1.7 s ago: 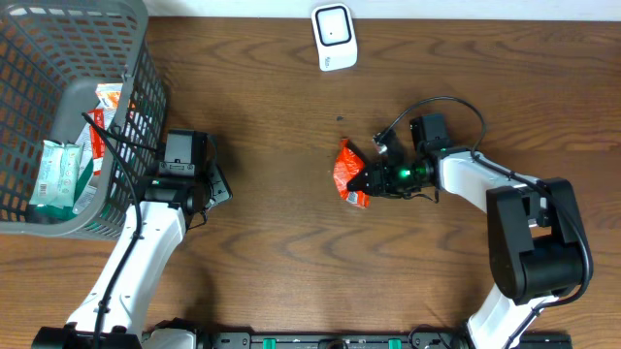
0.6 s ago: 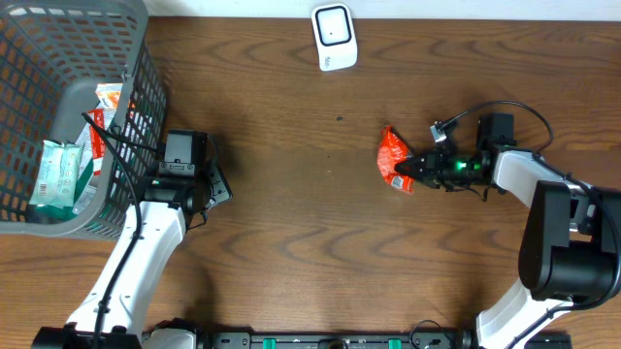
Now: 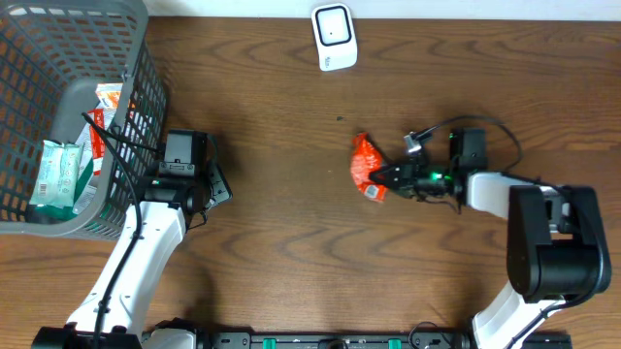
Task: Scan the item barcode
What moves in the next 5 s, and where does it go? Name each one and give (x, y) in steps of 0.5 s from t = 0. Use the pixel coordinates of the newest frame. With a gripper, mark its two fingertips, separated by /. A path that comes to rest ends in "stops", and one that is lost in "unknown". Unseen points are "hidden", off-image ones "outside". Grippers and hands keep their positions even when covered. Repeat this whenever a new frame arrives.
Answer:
red candy bag: (368, 168) (373, 167) (379, 166) (384, 165) (370, 174) (361, 176) stops
robot's right gripper: (371, 177)/(372, 178) (381, 170)/(388, 178) (402, 161)/(407, 169) (413, 137)/(417, 145) (348, 157)/(376, 147) (334, 179)/(357, 162) (345, 173)/(351, 169) (356, 145)/(356, 145) (327, 169)/(350, 158) (337, 177)/(355, 164) (345, 174)/(367, 158)

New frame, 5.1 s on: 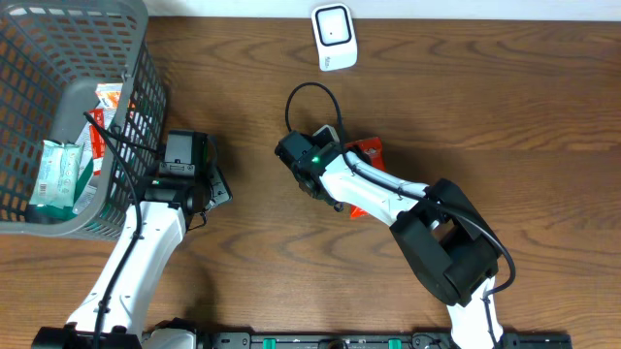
red candy bag: (364, 176) (347, 173) (330, 169) (319, 167) (319, 167) (319, 167) (335, 167) (360, 168) (386, 169) (409, 177) (412, 183)
robot's left gripper: (191, 198)/(218, 186) (191, 198)/(218, 186) (191, 198)/(218, 186) (191, 197)/(218, 186) (264, 168)/(266, 168) (312, 182)/(313, 182) (303, 186)/(304, 186) (300, 186)/(301, 185) (291, 172)/(301, 172) (245, 187)/(257, 185) (241, 186)/(254, 184)
robot's right gripper: (345, 175)/(366, 160) (352, 169)/(352, 169) (342, 154)/(342, 154) (336, 159)/(361, 158) (360, 147)/(384, 151) (345, 157)/(359, 160) (329, 166)/(341, 167) (314, 170)/(319, 169) (334, 173)/(334, 173) (445, 173)/(445, 173) (392, 191)/(405, 187)

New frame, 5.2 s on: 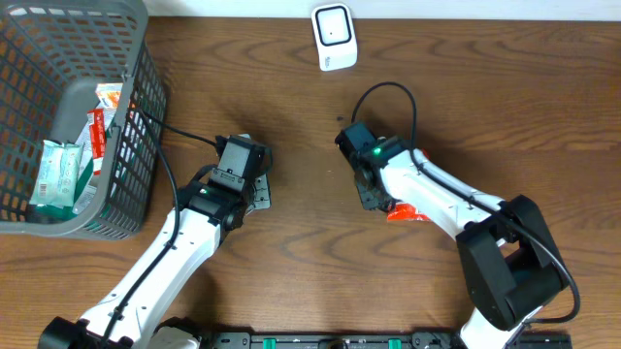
robot's left gripper: (241, 186)/(254, 185) (241, 186)/(254, 185) (241, 186)/(254, 185) (241, 186)/(254, 185) (241, 186)/(254, 185) (241, 186)/(254, 185) (241, 187)/(254, 185) (241, 186)/(254, 185) (241, 186)/(254, 185) (233, 193)/(257, 190) (229, 162)/(257, 159)
robot's right gripper: (378, 196)/(397, 190) (415, 159)/(415, 159) (417, 173)/(417, 173) (406, 193)/(406, 193) (412, 166)/(412, 166) (397, 180)/(397, 180) (414, 193)/(414, 193) (412, 213)/(412, 213) (411, 208)/(413, 208) (438, 160)/(485, 169) (440, 161)/(487, 170)

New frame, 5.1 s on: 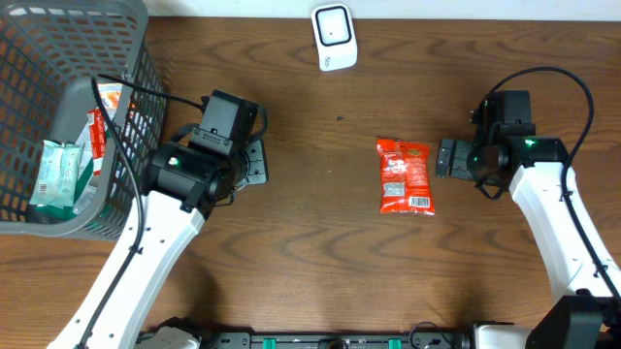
thin red stick sachet: (97, 142) hidden hidden hidden (97, 142) (97, 142) (97, 142) (97, 142) hidden hidden (58, 122)
robot's left gripper: (228, 161)/(257, 158) (207, 160)/(236, 154) (168, 160)/(196, 148) (103, 140)/(133, 122) (35, 130)/(62, 106) (32, 132)/(67, 98) (60, 140)/(94, 115) (88, 158)/(115, 140) (101, 156)/(111, 149) (103, 155)/(109, 151) (76, 132)/(77, 132)

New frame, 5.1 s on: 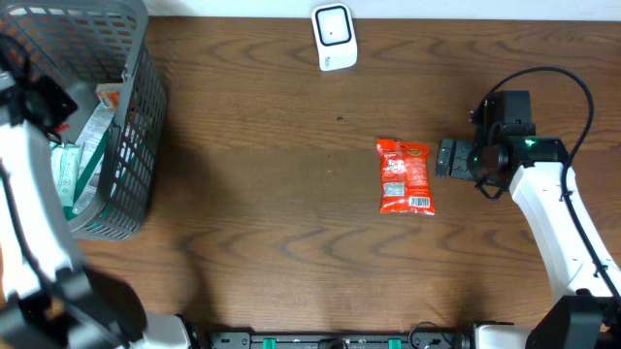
thin red stick sachet: (58, 122) (80, 78) (184, 123) (289, 169) (333, 189) (338, 191) (343, 190) (347, 189) (350, 188) (352, 187) (357, 186)
robot's left gripper: (47, 112)/(48, 111) (110, 120)/(112, 119) (286, 178)/(288, 178) (321, 198)/(343, 199) (338, 181)/(339, 182) (329, 205)/(331, 205) (333, 196)/(334, 196) (332, 193)/(334, 194) (341, 193)/(344, 194) (331, 190)/(334, 190) (343, 186)/(346, 187)

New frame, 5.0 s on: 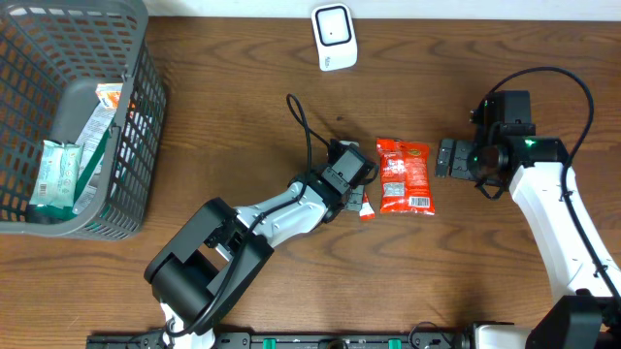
small orange and white packet: (113, 96) (113, 96) (113, 96) (113, 96) (113, 96) (113, 96) hidden hidden (126, 107) (177, 115) (228, 123)
robot's left gripper: (343, 186)/(346, 187) (310, 152)/(321, 154) (94, 70)/(139, 52) (27, 112)/(61, 80) (65, 108)/(84, 81) (105, 103)/(122, 79) (119, 107)/(127, 94) (113, 106)/(115, 104) (80, 90)/(82, 88) (103, 94)/(104, 92) (232, 139)/(234, 138)

